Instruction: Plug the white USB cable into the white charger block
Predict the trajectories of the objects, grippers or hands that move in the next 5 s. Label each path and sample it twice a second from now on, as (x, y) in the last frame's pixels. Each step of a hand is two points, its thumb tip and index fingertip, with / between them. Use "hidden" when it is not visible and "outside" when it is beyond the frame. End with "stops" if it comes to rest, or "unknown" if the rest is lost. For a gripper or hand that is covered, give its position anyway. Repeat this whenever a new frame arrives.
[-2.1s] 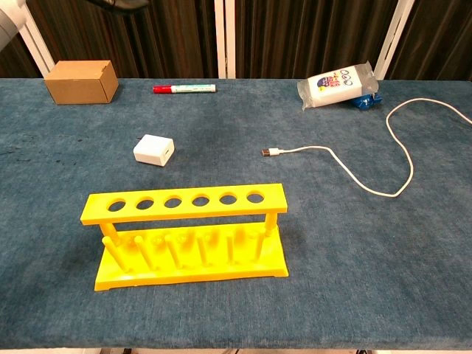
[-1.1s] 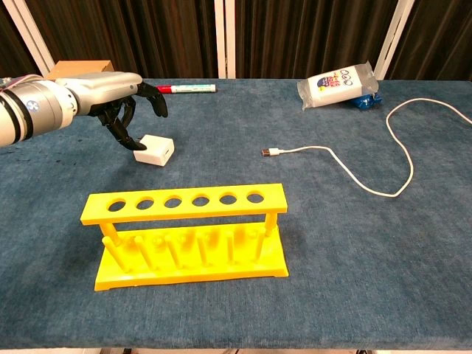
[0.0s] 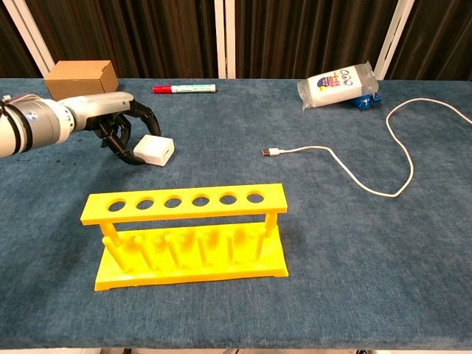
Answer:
white charger block: (153, 150) (154, 143) (167, 131) (181, 122) (185, 124) (184, 127) (178, 129) (177, 130) (176, 126) (174, 110) (181, 103)
white USB cable: (408, 181) (408, 181) (408, 181) (408, 181) (408, 181) (408, 181) (408, 181) (408, 181) (405, 183) (398, 191) (395, 193)
left hand: (144, 161)/(157, 137) (148, 155)/(154, 132) (162, 143)/(166, 119) (177, 136)/(178, 110) (181, 137)/(183, 112) (180, 140)/(182, 115) (175, 143)/(177, 118) (174, 144)/(176, 119) (172, 140)/(175, 115) (170, 124)/(172, 99) (178, 116)/(180, 91)
right hand: outside outside outside (342, 111)/(321, 74) (291, 144)/(283, 126) (281, 153)/(278, 140) (276, 158)/(274, 145) (276, 159)/(274, 147) (275, 152)/(273, 140) (277, 125)/(274, 113) (280, 118)/(278, 107)

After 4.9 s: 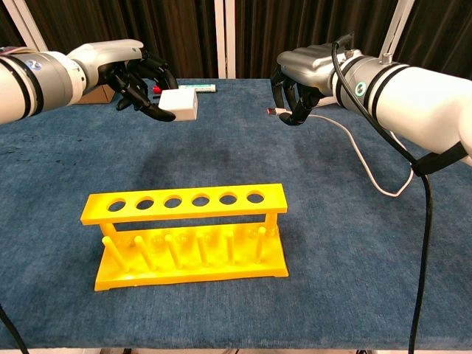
white charger block: (178, 104) (195, 100) (200, 101) (202, 101) (203, 101) (202, 102) (203, 102) (201, 101) (191, 107) (178, 127) (170, 138)
white USB cable: (398, 193) (387, 191) (368, 185) (361, 184) (361, 184) (358, 182) (357, 183) (356, 182) (350, 181) (339, 178) (334, 174)
left hand: (175, 117)/(176, 92) (190, 113)/(193, 87) (196, 114)/(198, 88) (199, 113)/(200, 88) (199, 113)/(201, 87) (199, 115)/(200, 89) (200, 113)/(202, 88) (199, 113)/(200, 88) (188, 119)/(190, 94) (173, 139)/(178, 116) (112, 114)/(124, 76)
right hand: (283, 119)/(281, 108) (267, 112)/(265, 103) (245, 105)/(244, 96) (236, 106)/(235, 96) (234, 108)/(233, 97) (230, 108)/(229, 97) (230, 106)/(227, 96) (231, 101)/(225, 92) (256, 116)/(237, 60) (305, 110)/(285, 37) (391, 112)/(371, 33)

